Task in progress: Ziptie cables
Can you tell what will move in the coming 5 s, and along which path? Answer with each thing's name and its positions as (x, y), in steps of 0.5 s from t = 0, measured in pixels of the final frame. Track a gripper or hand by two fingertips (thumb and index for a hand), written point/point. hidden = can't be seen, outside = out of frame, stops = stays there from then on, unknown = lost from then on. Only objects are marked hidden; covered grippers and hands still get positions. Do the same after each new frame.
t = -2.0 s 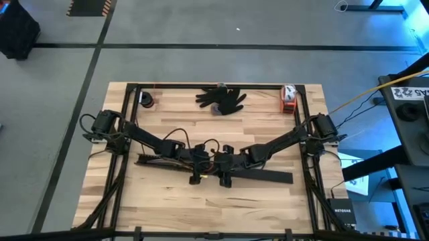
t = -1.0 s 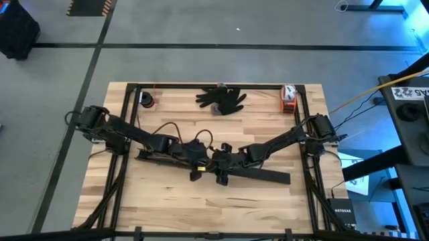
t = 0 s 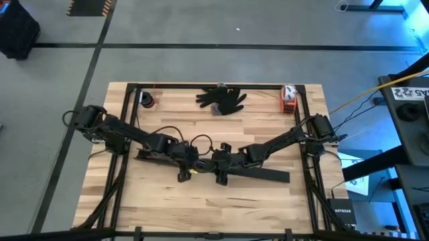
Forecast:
black zip tie: (140, 132) (139, 136) (138, 140) (141, 136) (154, 125) (149, 128) (148, 128) (148, 129) (148, 129) (146, 134) (143, 139)
robot's left gripper: (192, 169)/(192, 169) (188, 168)/(188, 168) (192, 173)/(192, 173) (196, 169)/(196, 169) (203, 168)/(203, 169) (200, 164)/(197, 169) (198, 156)/(196, 162) (199, 156)/(197, 166) (199, 159)/(196, 170) (202, 164)/(200, 174) (202, 166)/(201, 175)

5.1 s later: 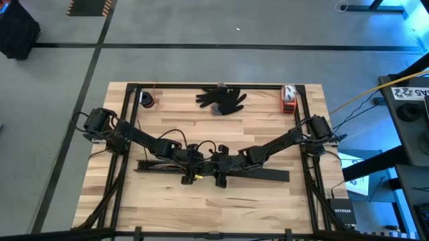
long black duct cover: (242, 173) (240, 172) (239, 171) (239, 171) (239, 171) (239, 171) (238, 171) (235, 172) stops
black zip tie: (143, 140) (141, 142) (140, 144) stops
robot's left gripper: (202, 166)/(201, 176) (202, 167)/(200, 177) (202, 165)/(201, 176) (194, 154)/(194, 166) (193, 157)/(194, 170) (192, 161)/(191, 174) (196, 165)/(195, 176) (196, 168)/(195, 175) (197, 166)/(196, 176) (190, 161)/(189, 172) (187, 157)/(187, 168)
robot's right gripper: (208, 171)/(209, 162) (205, 173)/(206, 164) (206, 173)/(207, 164) (206, 174)/(207, 164) (206, 174)/(207, 165) (206, 174)/(206, 165) (205, 174)/(206, 165) (199, 175)/(200, 166) stops

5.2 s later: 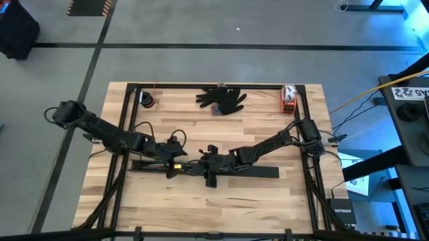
robot's left gripper: (187, 156)/(187, 168) (183, 165)/(181, 177) (189, 164)/(187, 176) (185, 162)/(183, 173) (186, 163)/(185, 173) (188, 164)/(187, 174) (191, 165)/(190, 175) stops

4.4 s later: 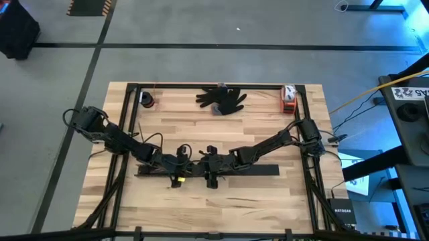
hand on the left: outside outside outside (8, 53)/(6, 57) (69, 57)/(67, 62) (135, 59)/(132, 64) (209, 58)/(204, 63) (300, 54)/(294, 59) (355, 52)/(349, 57) outside outside
robot's left gripper: (196, 166)/(195, 176) (196, 166)/(194, 176) (191, 164)/(190, 174) (190, 163)/(190, 173) (191, 159)/(190, 176) (184, 154)/(183, 171) (183, 154)/(183, 170) (185, 153)/(186, 169) (181, 161)/(179, 178) (186, 163)/(184, 179) (188, 164)/(188, 175)

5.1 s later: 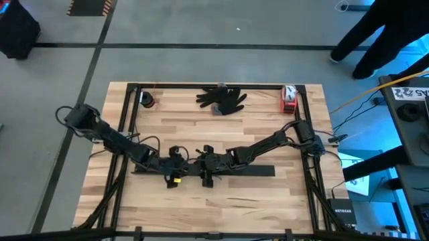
robot's left gripper: (188, 165)/(188, 175) (190, 167)/(190, 177) (192, 166)/(192, 176) (192, 164)/(192, 177) (191, 163)/(190, 176) (180, 163)/(179, 176) (182, 165)/(181, 178) (183, 166)/(182, 179) stops
robot's right gripper: (193, 175)/(194, 165) (191, 174)/(192, 165) (189, 173)/(190, 164) (191, 173)/(191, 166) (190, 172)/(191, 159) (200, 173)/(201, 160) (198, 177)/(199, 163) (198, 178)/(199, 164) (197, 173)/(198, 160) (202, 175)/(202, 162) (200, 175)/(200, 166)

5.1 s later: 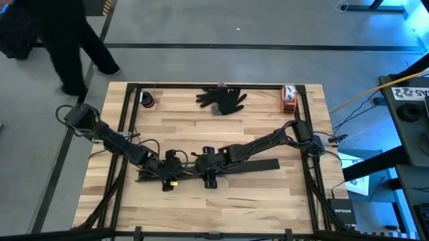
black slotted cable duct: (190, 173) (189, 174) (187, 173) (187, 174) (189, 175) (190, 174) (192, 176) (194, 177) (195, 176) (200, 177) (202, 177)
long black duct cover: (233, 168) (231, 169) (230, 170) (229, 172) (228, 173) stops
multicolored wire bundle: (187, 171) (186, 172) (184, 172) (185, 173) (186, 174) (187, 173) (189, 174) (192, 175) (192, 175) (198, 176) (199, 175)
black zip tie: (141, 148) (141, 147) (140, 147) (140, 148) (142, 147) (143, 147) (146, 148) (148, 149) (149, 148) (156, 148) (158, 148)

